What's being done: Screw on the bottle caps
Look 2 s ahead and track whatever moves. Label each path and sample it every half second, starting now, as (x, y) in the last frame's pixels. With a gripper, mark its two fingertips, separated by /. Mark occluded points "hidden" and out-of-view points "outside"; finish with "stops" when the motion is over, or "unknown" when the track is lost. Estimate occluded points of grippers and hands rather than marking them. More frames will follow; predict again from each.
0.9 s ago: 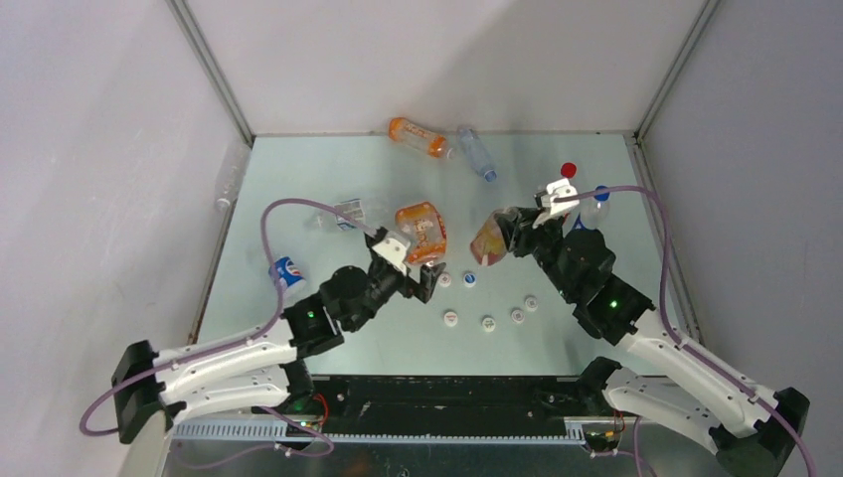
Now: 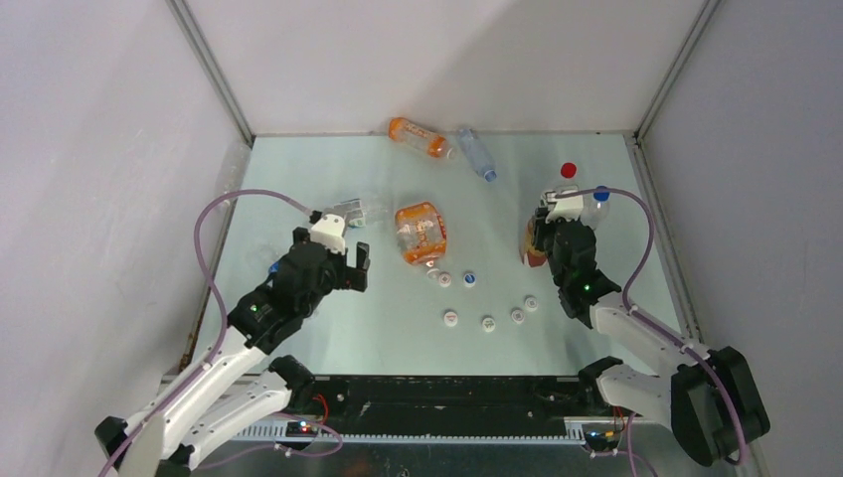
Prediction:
robot's left gripper: (328, 250)/(367, 259) (310, 247)/(351, 252) (301, 243)/(343, 246) (249, 250)/(292, 248) (257, 258)/(299, 254)
robot's right gripper: (538, 215)/(550, 214) (531, 216)/(560, 215) (535, 217)/(577, 215) (591, 242)/(639, 232) (595, 254)/(645, 249)

